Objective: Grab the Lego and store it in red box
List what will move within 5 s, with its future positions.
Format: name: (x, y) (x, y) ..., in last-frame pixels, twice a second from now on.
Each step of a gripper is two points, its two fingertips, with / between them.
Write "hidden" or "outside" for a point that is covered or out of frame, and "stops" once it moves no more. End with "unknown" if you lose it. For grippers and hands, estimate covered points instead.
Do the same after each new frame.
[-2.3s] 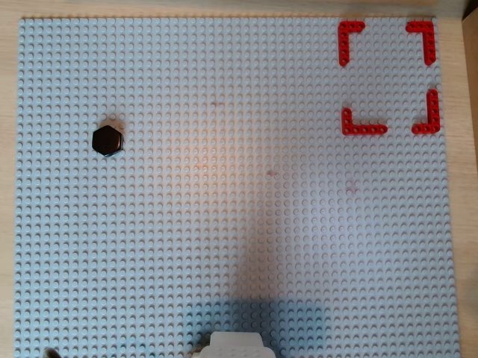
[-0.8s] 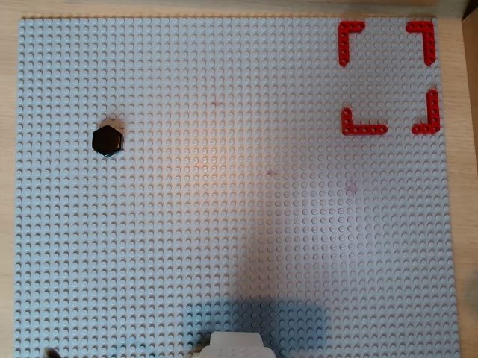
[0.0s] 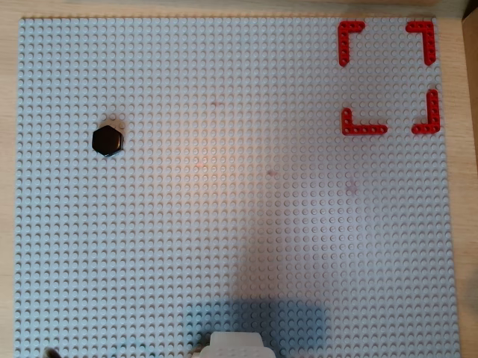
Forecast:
white robot gripper: outside outside (114, 163)/(155, 156) (108, 87)/(174, 78) (102, 94)/(149, 87) (91, 104)/(136, 99) (86, 136)/(133, 129) (92, 146)/(133, 139) (75, 123)/(108, 116) (31, 73)/(68, 62) outside

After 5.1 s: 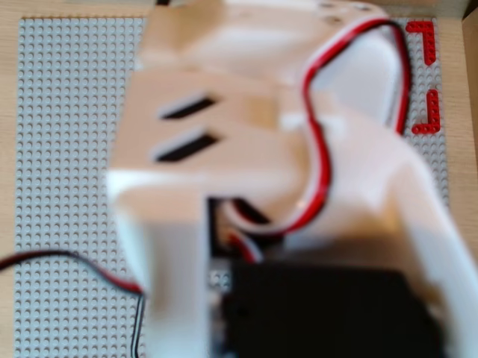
black hexagonal Lego piece: hidden hidden (399, 68) hidden hidden hidden (400, 100) stops
white robot gripper: outside (383, 36)/(420, 46) (384, 65)/(415, 75) (384, 86)/(418, 96) (386, 69)/(427, 81) (392, 30)/(441, 43) outside outside outside outside outside

